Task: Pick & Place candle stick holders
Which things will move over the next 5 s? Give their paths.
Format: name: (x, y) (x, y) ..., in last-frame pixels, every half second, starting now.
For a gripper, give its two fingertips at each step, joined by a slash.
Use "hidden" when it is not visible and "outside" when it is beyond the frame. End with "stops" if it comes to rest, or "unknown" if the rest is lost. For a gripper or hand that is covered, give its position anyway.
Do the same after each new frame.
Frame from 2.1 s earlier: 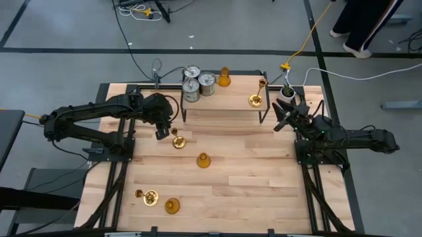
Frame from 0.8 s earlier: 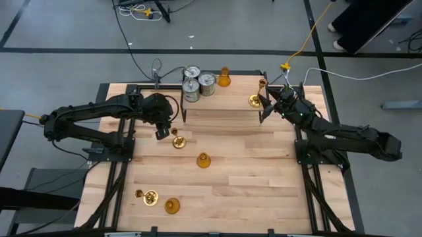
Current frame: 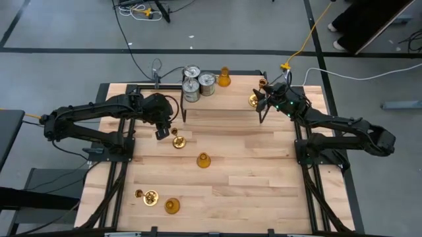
gold candlestick holder: (258, 94) (258, 93) (260, 87) (263, 79) (262, 72) (256, 71) (254, 72) (255, 73) (257, 73) stops
robot's right gripper: (253, 89)/(259, 85) (255, 88)/(257, 86) (256, 86)/(256, 86) (262, 71)/(262, 71) (257, 67)/(258, 67) (252, 64)/(252, 64) (252, 67)/(252, 67) (252, 68)/(253, 67) (255, 68)/(256, 68) (255, 69)/(256, 69) (255, 71)/(260, 69)

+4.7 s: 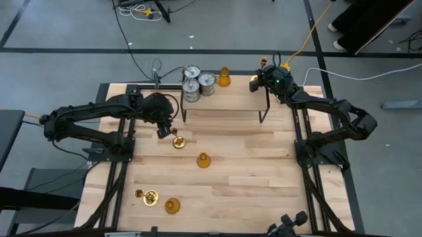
robot's left gripper: (172, 117)/(173, 121) (172, 117)/(173, 121) (172, 117)/(173, 121) (172, 117)/(173, 121) (173, 119)/(174, 122) (170, 122)/(171, 127) (168, 120)/(171, 132) (169, 123)/(171, 135) (171, 125)/(173, 138) (177, 126)/(179, 139) (177, 129)/(178, 139)
robot's right gripper: (256, 71)/(258, 70) (254, 71)/(261, 68) (258, 65)/(269, 60) (260, 73)/(271, 67) (256, 84)/(265, 76) (250, 94)/(257, 84) stops

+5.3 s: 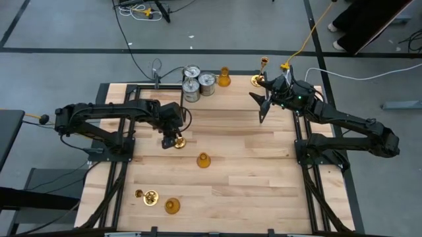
gold candlestick holder: (177, 139) (177, 139) (179, 138) (180, 137) (184, 129) (188, 122) (190, 120) (194, 120) stops
robot's left gripper: (177, 130)/(178, 138) (178, 131)/(178, 137) (177, 131)/(178, 137) (179, 129)/(180, 135) (184, 119)/(184, 126) (185, 113)/(186, 120) (186, 110)/(187, 117) (189, 110)/(189, 117) stops
robot's right gripper: (250, 92)/(257, 82) (249, 92)/(257, 82) (249, 92)/(257, 82) (249, 91)/(256, 81) (245, 96)/(250, 85) (223, 103)/(226, 91) (206, 119)/(206, 108) (201, 121)/(202, 109) (192, 121)/(194, 110) (191, 122)/(192, 113) (191, 120)/(192, 116)

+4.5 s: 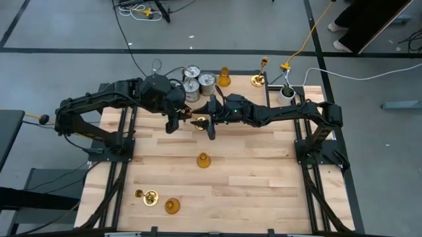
gold candlestick holder: (196, 120) (196, 120) (196, 120) (196, 120) (197, 117) (203, 111) (218, 101) (235, 92) (247, 92) (253, 92) (256, 93)
robot's left gripper: (191, 110)/(192, 116) (191, 110)/(191, 116) (191, 110)/(191, 116) (191, 110)/(191, 117) (191, 107)/(192, 118) (188, 104)/(189, 116) (187, 102)/(189, 114) stops
robot's right gripper: (191, 122)/(192, 113) (191, 120)/(192, 116) (191, 119)/(192, 117) (191, 119)/(192, 118) (191, 118)/(191, 118) (199, 108)/(199, 107) (212, 96)/(212, 96) (232, 88)/(233, 88) (246, 88)/(246, 87) (253, 89)/(253, 89) (255, 89)/(256, 88)

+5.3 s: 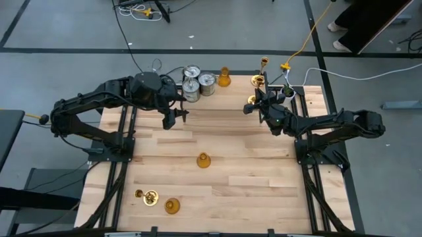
robot's right gripper: (255, 89)/(256, 89) (253, 89)/(258, 88) (251, 88)/(261, 85) (252, 90)/(262, 87) (254, 96)/(263, 92) (249, 108)/(252, 106) (251, 108)/(251, 108) (253, 106)/(253, 106) (256, 102)/(256, 102) (249, 107)/(249, 107) (253, 103)/(253, 103)

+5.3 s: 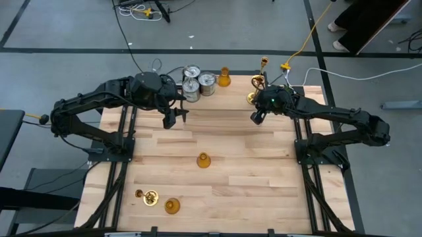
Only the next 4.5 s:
gold candlestick holder: (256, 92) (256, 91) (257, 89) (260, 86) stops
robot's left gripper: (187, 99)/(189, 111) (187, 99)/(189, 111) (186, 98)/(189, 110) (186, 98)/(189, 110) (186, 98)/(189, 110) (186, 98)/(189, 110) (186, 98)/(189, 110) (186, 98)/(189, 111) (187, 100)/(188, 111) (189, 117)/(187, 128)
robot's right gripper: (251, 102)/(251, 102) (246, 103)/(246, 103) (249, 101)/(249, 101) (253, 98)/(253, 98) (255, 95)/(255, 95) (252, 97)/(252, 97) (254, 96)/(254, 96) (243, 94)/(243, 93) (233, 103)/(233, 103) (231, 107)/(232, 105)

